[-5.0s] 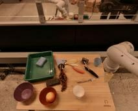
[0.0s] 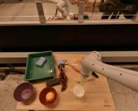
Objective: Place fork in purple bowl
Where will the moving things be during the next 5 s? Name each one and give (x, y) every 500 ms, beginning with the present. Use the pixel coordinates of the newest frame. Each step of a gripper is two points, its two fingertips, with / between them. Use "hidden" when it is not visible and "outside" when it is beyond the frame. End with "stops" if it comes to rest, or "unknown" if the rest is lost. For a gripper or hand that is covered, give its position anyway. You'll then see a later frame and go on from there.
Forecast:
robot gripper: (88, 81)/(81, 78) (87, 81)/(81, 78) (87, 82)/(81, 79) (87, 82)/(81, 79) (86, 82)/(81, 79) (86, 82)/(82, 79) (85, 82)/(82, 79) (85, 83)/(82, 79) (85, 83)/(82, 80) stops

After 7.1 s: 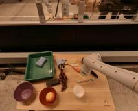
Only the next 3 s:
robot gripper: (85, 78)/(82, 75) (86, 80)/(83, 76) (88, 82)/(85, 78) (88, 84)/(86, 79) (88, 83)/(86, 80) (88, 83)/(87, 80) (88, 83)/(87, 81)

